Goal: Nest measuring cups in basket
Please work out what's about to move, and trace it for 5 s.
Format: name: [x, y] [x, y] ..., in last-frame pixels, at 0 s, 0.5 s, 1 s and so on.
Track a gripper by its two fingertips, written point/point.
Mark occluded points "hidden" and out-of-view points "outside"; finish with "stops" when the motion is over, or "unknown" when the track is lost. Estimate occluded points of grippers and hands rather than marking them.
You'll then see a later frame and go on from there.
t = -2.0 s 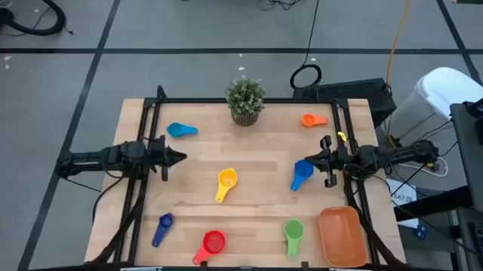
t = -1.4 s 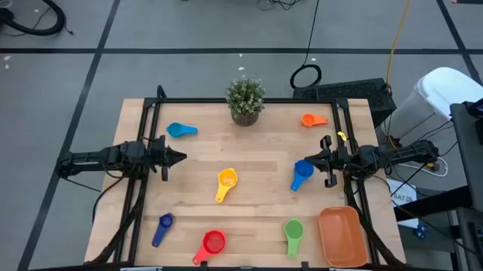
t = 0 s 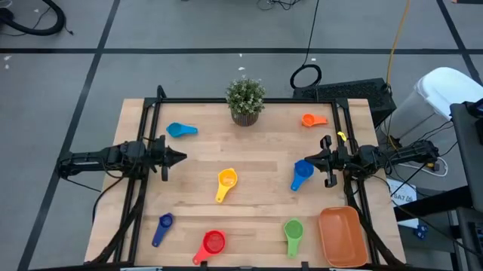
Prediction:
robot's left gripper: [187, 156]/[187, 158] [187, 156]/[187, 158] [187, 156]/[187, 158] [187, 156]/[187, 158] [187, 156]/[187, 158] [187, 150]/[187, 152] [182, 144]/[182, 146] [176, 137]/[176, 139] [193, 134]/[193, 137] [194, 145]/[193, 148] [193, 148]/[193, 151]
robot's right gripper: [304, 161]/[304, 161] [304, 161]/[304, 161] [304, 161]/[304, 161] [304, 161]/[304, 161] [304, 161]/[304, 161] [306, 159]/[306, 159] [320, 150]/[320, 150] [323, 146]/[323, 142] [284, 157]/[283, 146] [247, 193]/[244, 181] [235, 205]/[231, 195]

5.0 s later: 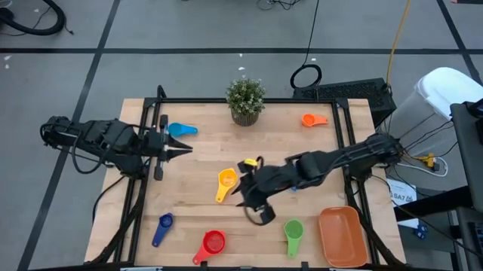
red measuring cup: [211, 246] [211, 246] [211, 246] [211, 246] [211, 246] [211, 246] [211, 246] [211, 246] [214, 243] [216, 244] [224, 235]
robot's left gripper: [193, 148]/[193, 151] [193, 146]/[193, 148] [199, 154]/[199, 156] [201, 164]/[201, 167] stops
robot's right gripper: [235, 205]/[231, 195] [227, 219]/[224, 209] [220, 248]/[217, 237] [221, 254]/[218, 244] [219, 246]/[217, 236] [216, 240]/[215, 230] [219, 236]/[218, 227] [219, 234]/[219, 225] [223, 232]/[223, 223] [223, 230]/[223, 221] [223, 235]/[222, 227]

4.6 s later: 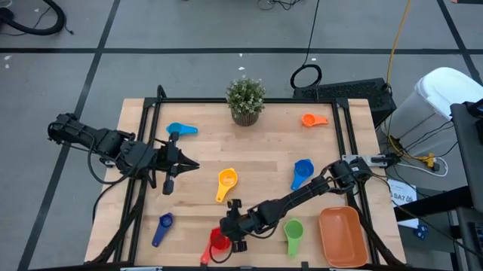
red measuring cup: [217, 244] [226, 233] [236, 221] [244, 209] [248, 193] [248, 190] stops
robot's left gripper: [200, 165]/[200, 167] [200, 165]/[200, 168] [200, 165]/[199, 168] [199, 169]/[198, 171] [194, 179]/[194, 182] [192, 184]/[192, 186] [192, 183]/[192, 186] [192, 183]/[192, 186] [197, 188]/[197, 190] [200, 189]/[199, 192] [199, 192]/[198, 195]
robot's right gripper: [223, 233]/[222, 224] [224, 233]/[224, 227] [233, 212]/[233, 212] [244, 189]/[244, 189] [248, 177]/[248, 177] [249, 175]/[249, 173] [250, 177]/[250, 170] [259, 166]/[260, 158] [295, 160]/[301, 156] [300, 168]/[305, 162] [308, 186]/[308, 178]

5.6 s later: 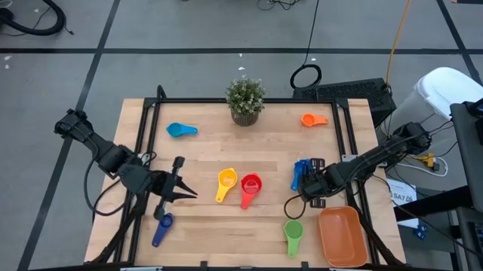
large blue measuring cup: [303, 174] [303, 174] [303, 174] [290, 174] [273, 175] [258, 184] [249, 190] stops
robot's left gripper: [198, 195]/[197, 197] [197, 189]/[196, 191] [192, 187]/[191, 189] [189, 183]/[188, 185] [189, 183]/[188, 185] [189, 183]/[188, 185] [189, 183]/[188, 185] [189, 183]/[188, 185] [189, 183]/[188, 185] [187, 183]/[187, 185] [192, 177]/[192, 179]
robot's right gripper: [309, 187]/[309, 179] [307, 181]/[307, 174] [307, 181]/[307, 173] [304, 176]/[304, 176] [280, 176]/[280, 176] [254, 194]/[254, 194] [253, 192]/[253, 192] [253, 195]/[253, 193] [254, 197]/[251, 190] [236, 189]/[234, 182] [234, 183]/[233, 175]

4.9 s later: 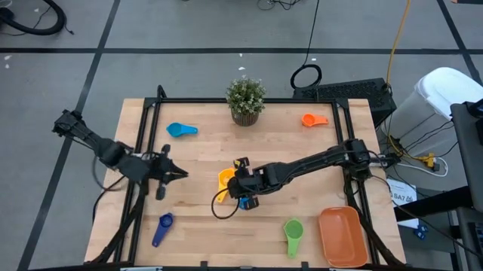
yellow measuring cup: [226, 184] [226, 184] [226, 184] [226, 184] [226, 184] [226, 184] [228, 183] [234, 177] stops
robot's left gripper: [189, 175]/[189, 177] [207, 179]/[207, 180] [219, 180]/[218, 182] [218, 178]/[216, 180] [223, 177]/[216, 184] [223, 178]/[216, 183] [223, 177]/[217, 183] [225, 174]/[219, 180] [230, 170]/[224, 175] stops
robot's right gripper: [235, 186]/[234, 178] [246, 173]/[245, 165] [267, 169]/[268, 160] [281, 177]/[282, 169] [291, 178]/[293, 170] [287, 179]/[289, 171] stops

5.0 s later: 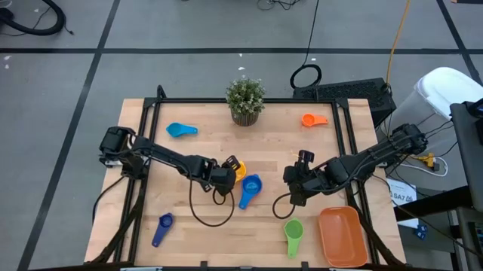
yellow measuring cup: [235, 176] [235, 176] [230, 173] [232, 174] [241, 184] [245, 190] [246, 189] stops
robot's left gripper: [233, 171]/[226, 175] [230, 173]/[229, 174] [225, 170]/[225, 170] [225, 170]/[225, 171] [235, 185]/[235, 185] [239, 186]/[238, 186] [242, 186]/[241, 187] [243, 184]/[240, 185] [245, 181]/[241, 184] [244, 203]/[242, 209] [246, 210]/[243, 218]
robot's right gripper: [285, 180]/[287, 172] [285, 180]/[287, 172] [285, 180]/[287, 172] [292, 174]/[294, 166] [292, 172]/[295, 165] [290, 173]/[293, 166] [289, 172]/[292, 165] [289, 172]/[292, 165] [290, 189]/[291, 181] [292, 214]/[291, 206] [289, 221]/[287, 214]

